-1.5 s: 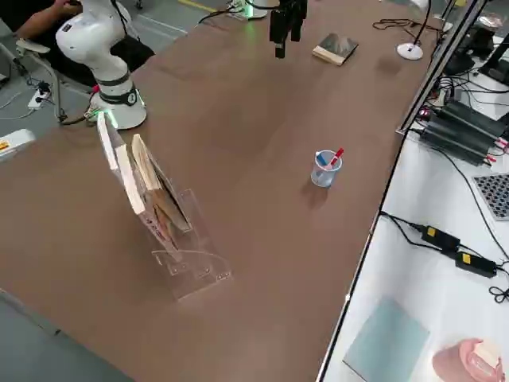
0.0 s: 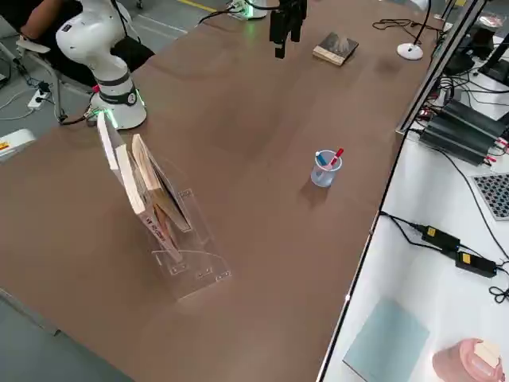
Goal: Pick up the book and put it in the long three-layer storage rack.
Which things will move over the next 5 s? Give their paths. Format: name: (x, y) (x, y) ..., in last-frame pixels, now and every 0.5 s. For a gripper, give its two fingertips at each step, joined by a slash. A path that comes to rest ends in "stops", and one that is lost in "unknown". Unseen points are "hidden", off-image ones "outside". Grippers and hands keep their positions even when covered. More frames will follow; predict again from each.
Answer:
right gripper: outside outside outside (352, 8)/(358, 12) (350, 13)/(355, 19) (348, 19)/(352, 27) (350, 21)/(355, 29) (353, 23)/(358, 31) (353, 24)/(357, 34) (353, 26)/(356, 37) (352, 28)/(355, 39)

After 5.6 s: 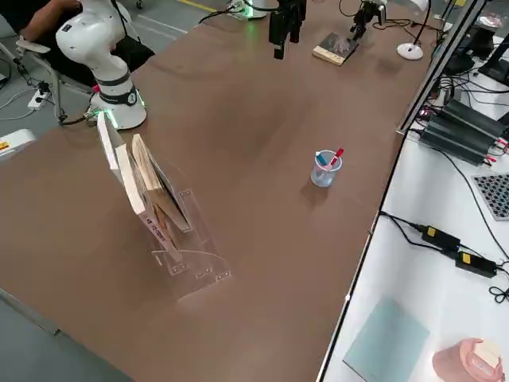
right gripper: (352, 31)/(353, 41) (351, 33)/(352, 43) (350, 34)/(352, 44) (349, 36)/(352, 44) (349, 38)/(351, 45) stops

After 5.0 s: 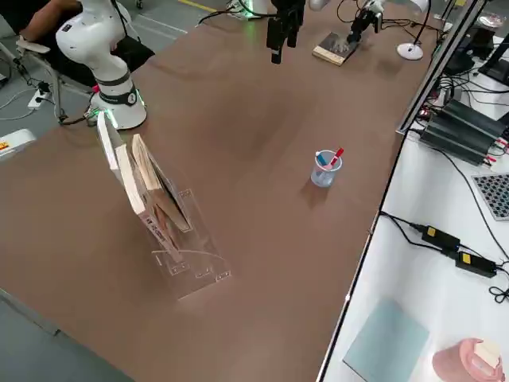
dark-covered paperback book: (336, 49) (336, 49) (336, 49) (335, 50) (334, 50) (334, 49) (336, 45) (337, 41) (338, 34) (340, 27) (342, 23)
left gripper: (276, 63)/(291, 46) (276, 63)/(291, 46) (276, 63)/(291, 46) (276, 63)/(291, 46) (276, 63)/(291, 46) (276, 63)/(291, 46) (276, 63)/(291, 46) (276, 63)/(291, 46) (276, 63)/(291, 46) (278, 67)/(293, 50) (281, 74)/(296, 56)
right gripper: (348, 41)/(350, 45) (348, 41)/(350, 45) (347, 41)/(350, 45) (347, 41)/(350, 46) (347, 41)/(349, 46) (348, 39)/(350, 44) (350, 35)/(352, 39) (352, 30)/(354, 34) (354, 23)/(357, 28) (357, 18)/(359, 22) (360, 13)/(362, 17)

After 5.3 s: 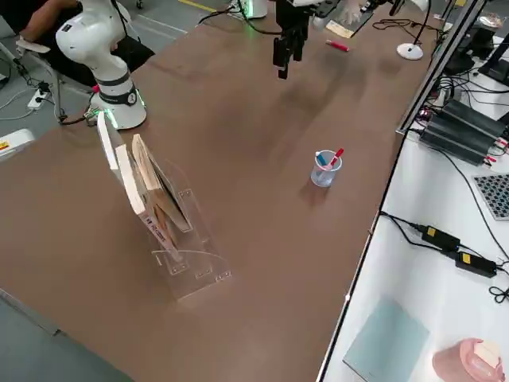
dark-covered paperback book: (344, 20) (340, 24) (336, 27) (332, 28) (328, 29) (323, 30) (326, 33) (330, 37) (323, 47) stops
left gripper: (282, 78)/(297, 60) (286, 82)/(297, 64) (290, 87)/(296, 68) (295, 83)/(297, 63) (300, 77)/(298, 56) (306, 71)/(299, 49) (303, 76)/(299, 50) (299, 84)/(298, 53) (301, 78)/(300, 49) (303, 76)/(302, 47) (305, 75)/(303, 46)
right gripper: (362, 10)/(363, 14) (357, 13)/(358, 17) (352, 16)/(353, 20) (348, 19)/(350, 23) (345, 21)/(347, 25) (342, 23)/(343, 27) (344, 26)/(346, 30) (348, 29)/(349, 33) (338, 36)/(339, 40) stops

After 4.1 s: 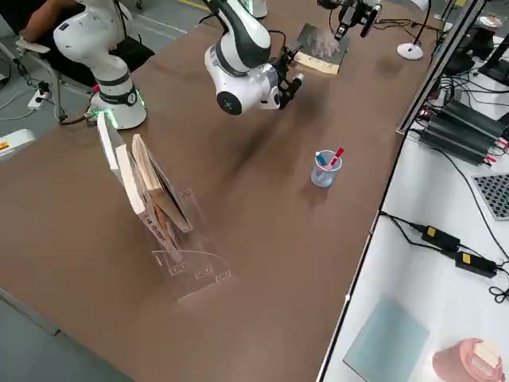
dark-covered paperback book: (321, 49) (322, 50) (323, 50) (324, 51) (321, 51) (320, 51) (320, 54) (318, 60) (307, 80) (296, 93) (281, 103)
left gripper: (301, 77)/(301, 48) (303, 76)/(302, 47) (305, 75)/(303, 46) (307, 73)/(305, 45) (308, 75)/(304, 47) (308, 76)/(304, 50) (306, 73)/(302, 53) (303, 72)/(300, 58) (295, 81)/(292, 70) (288, 87)/(285, 78) (275, 96)/(274, 88)
right gripper: (336, 37)/(337, 41) (337, 38)/(338, 42) (337, 39)/(338, 43) (338, 40)/(339, 44) (336, 40)/(337, 44) (334, 40)/(336, 44) (333, 41)/(336, 44) (333, 42)/(336, 44) (334, 44)/(339, 43) stops

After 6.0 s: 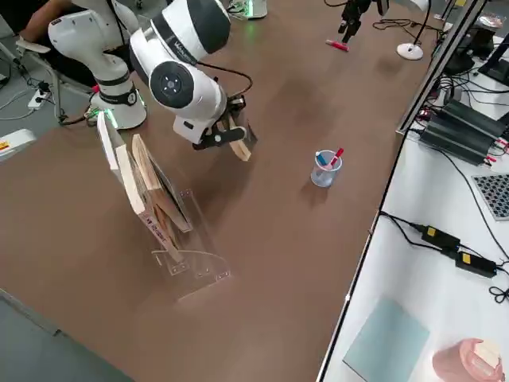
dark-covered paperback book: (237, 132) (232, 135) (227, 138) (221, 143) (214, 151) (207, 159) (202, 167) (198, 176) (195, 183) (193, 188) (191, 192)
left gripper: (234, 127)/(239, 122) (228, 131)/(234, 127) (222, 135)/(229, 132) (216, 140)/(223, 137) (209, 146)/(216, 144) (202, 153)/(209, 150) (196, 160)/(203, 158) (193, 168)/(200, 166) (190, 175)/(197, 173) (187, 180)/(195, 178) (185, 185)/(192, 183)
right gripper: (340, 33)/(344, 43) (341, 27)/(348, 34) (342, 22)/(351, 25) (342, 19)/(353, 19) outside outside outside outside outside outside outside

